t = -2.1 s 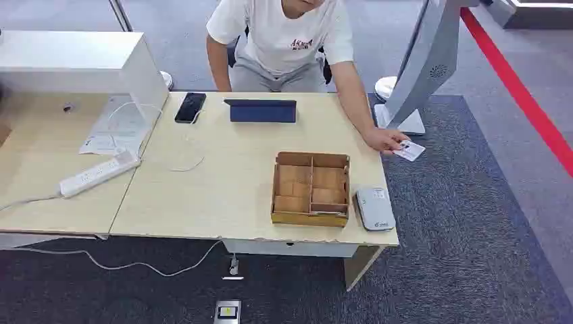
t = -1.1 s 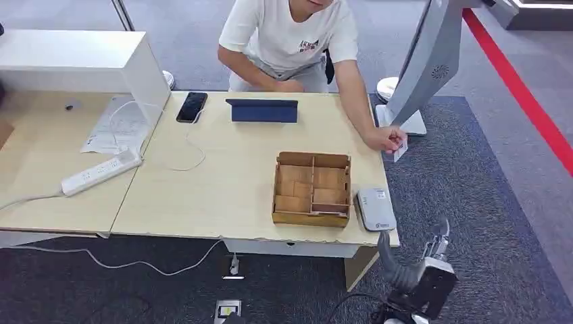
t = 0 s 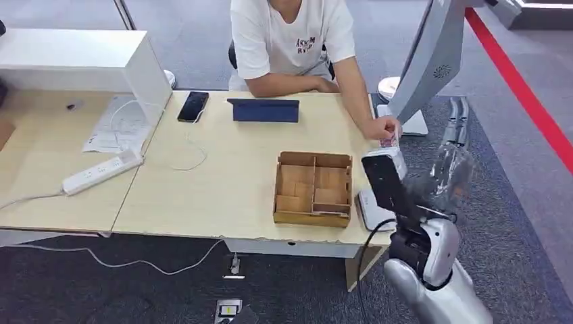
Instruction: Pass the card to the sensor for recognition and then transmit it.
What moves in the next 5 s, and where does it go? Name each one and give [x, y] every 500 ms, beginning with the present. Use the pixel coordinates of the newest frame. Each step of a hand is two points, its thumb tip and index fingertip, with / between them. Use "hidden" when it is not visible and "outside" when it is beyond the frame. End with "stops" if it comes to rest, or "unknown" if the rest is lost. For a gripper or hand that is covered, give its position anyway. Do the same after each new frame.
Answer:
white ID card: [389, 141] [375, 109] [375, 145] [385, 140] [392, 148] [387, 167] [382, 187] [376, 196] [372, 200] [374, 208] [376, 216]
robot hand: [399, 182]/[453, 100] [368, 162]/[395, 107] [374, 161]/[392, 110] [383, 147]/[390, 122] [388, 156]/[386, 140] [387, 172]/[384, 158] [386, 189]/[383, 177] [383, 200]/[379, 189] [380, 208]/[375, 198] [380, 216]/[376, 205] [380, 224]/[377, 213]
human hand on the right: [389, 136]/[398, 130] [370, 94]/[379, 98] [369, 130]/[379, 134] [372, 130]/[382, 132] [374, 140]/[382, 138] [361, 144]/[369, 143] [349, 147]/[356, 148] [343, 149]/[350, 150] stops

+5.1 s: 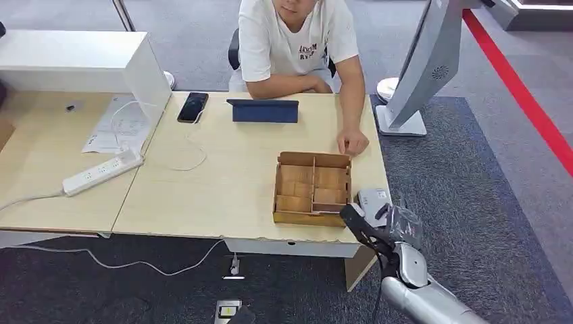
white ID card: [377, 218] [382, 193] [386, 165] [379, 133] [354, 116] [341, 109] [336, 107] [338, 115] [338, 120] stops
robot hand: [381, 226]/[377, 215] [383, 199]/[378, 185] [387, 172]/[380, 155] [379, 143]/[371, 124] [353, 126]/[346, 108] [341, 126]/[348, 90] [342, 132]/[365, 75] [349, 164]/[370, 103] [338, 217]/[354, 158] [324, 243]/[342, 190] [328, 238]/[343, 187]
human hand on the right: [341, 151]/[349, 152] [342, 151]/[349, 151] [354, 131]/[366, 136] [359, 110]/[374, 117] [338, 104]/[350, 108] [333, 101]/[342, 107] [338, 101]/[345, 108] [341, 118]/[347, 121] [342, 139]/[347, 140] stops
human hand on the left: [323, 85]/[331, 91] [323, 85]/[331, 91] [324, 85]/[332, 91] [325, 86]/[333, 91] [324, 85]/[331, 91] [324, 85]/[331, 90] [325, 85]/[333, 90] [320, 85]/[328, 90] [304, 84]/[311, 90] [289, 83]/[296, 89] [287, 83]/[294, 89]

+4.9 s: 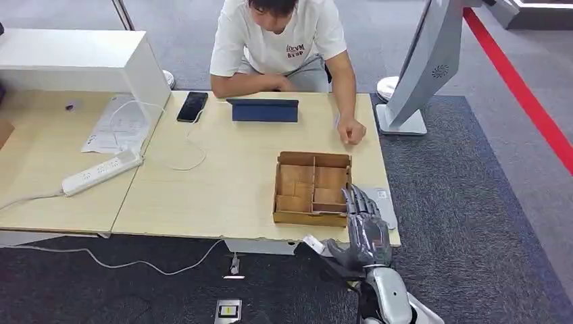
yellow patterned card: [329, 213] [329, 213] [329, 213] [329, 213] [329, 213] [329, 213] [329, 213] [329, 212] [329, 210] hidden [338, 154]
robot hand: [329, 242]/[345, 190] [328, 226]/[336, 175] [324, 222]/[328, 172] [319, 227]/[321, 177] [322, 229]/[322, 180] [329, 231]/[330, 183] [328, 230]/[329, 183] [325, 225]/[324, 190] [323, 217]/[320, 202] [330, 196]/[327, 186] [335, 169]/[332, 158]
human hand on the right: [345, 141]/[351, 142] [345, 142]/[351, 143] [345, 142]/[351, 143] [342, 139]/[349, 139] [342, 141]/[348, 140] [340, 141]/[347, 141] [341, 143]/[348, 142] [342, 144]/[349, 144] [341, 145]/[348, 145] [341, 137]/[348, 139] [332, 112]/[353, 122]

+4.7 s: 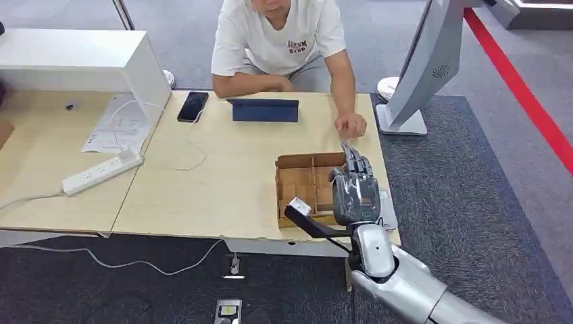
yellow patterned card: hidden [338, 154] [335, 138] [332, 121] [326, 119] [321, 122] stops
robot hand: [335, 183]/[332, 174] [336, 159]/[331, 147] [332, 144]/[328, 132] [328, 128]/[324, 118] [327, 135]/[327, 97] [317, 135]/[319, 79] [366, 159]/[403, 95] outside outside outside outside
human hand on the right: [340, 132]/[347, 136] [327, 98]/[356, 113] [326, 100]/[347, 111] [325, 101]/[338, 108] [324, 110]/[333, 113] [327, 115]/[337, 117] [349, 134]/[366, 142] [361, 147]/[383, 157] [359, 148]/[382, 157] stops

